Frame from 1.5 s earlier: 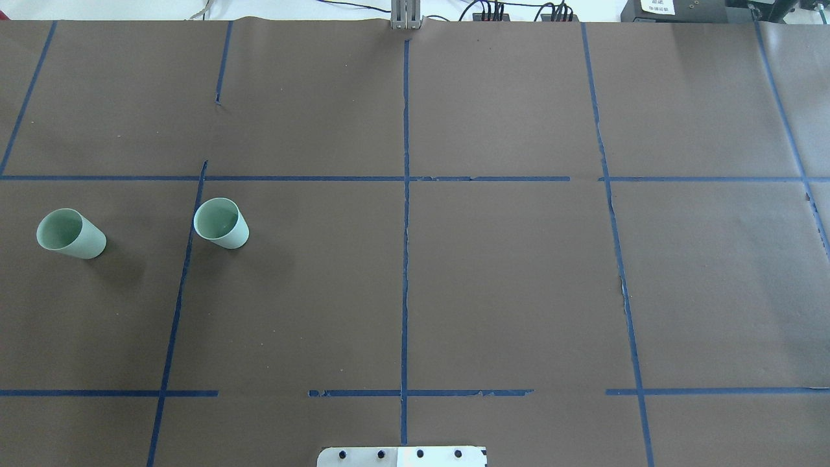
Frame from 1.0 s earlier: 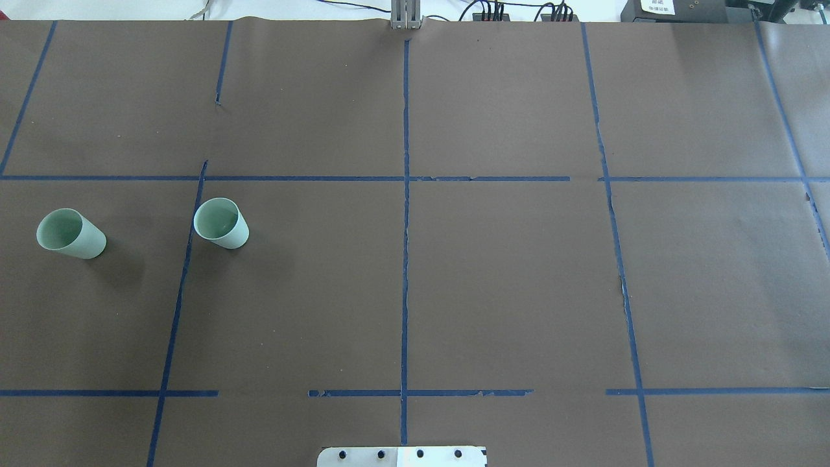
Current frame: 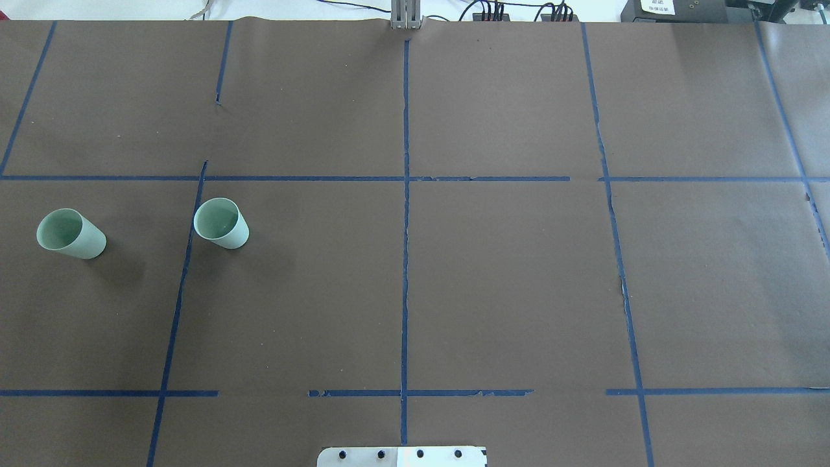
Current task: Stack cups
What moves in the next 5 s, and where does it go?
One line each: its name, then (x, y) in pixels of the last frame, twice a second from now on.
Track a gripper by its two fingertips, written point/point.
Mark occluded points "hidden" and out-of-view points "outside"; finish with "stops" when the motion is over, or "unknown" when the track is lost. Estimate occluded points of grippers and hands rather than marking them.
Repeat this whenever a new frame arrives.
pale green cup: (71, 233) (71, 233) (71, 233) (71, 233) (71, 233) (71, 234) (69, 235) (86, 216) (125, 185) (174, 177) (199, 183)
robot's left gripper: outside outside outside outside/(31, 208) outside/(49, 223) (8, 235)/(56, 232) (25, 240)/(55, 237) (63, 222)/(65, 222) (100, 196)/(101, 195) (160, 184)/(161, 183) (180, 193)/(181, 192)

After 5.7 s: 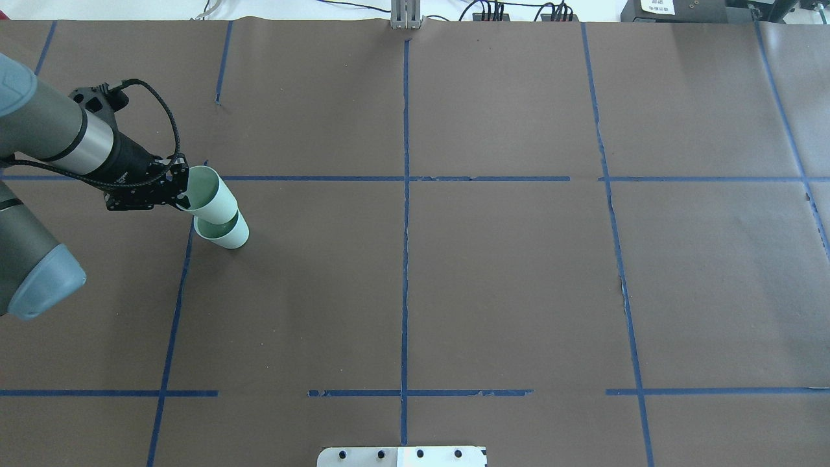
pale green cup: (207, 195) (212, 205) (216, 214) stops
robot's left gripper: (185, 205)/(186, 205) (182, 209)/(184, 208) (180, 212)/(182, 211) (162, 217)/(195, 202) (77, 191)/(130, 181) outside outside outside outside outside outside

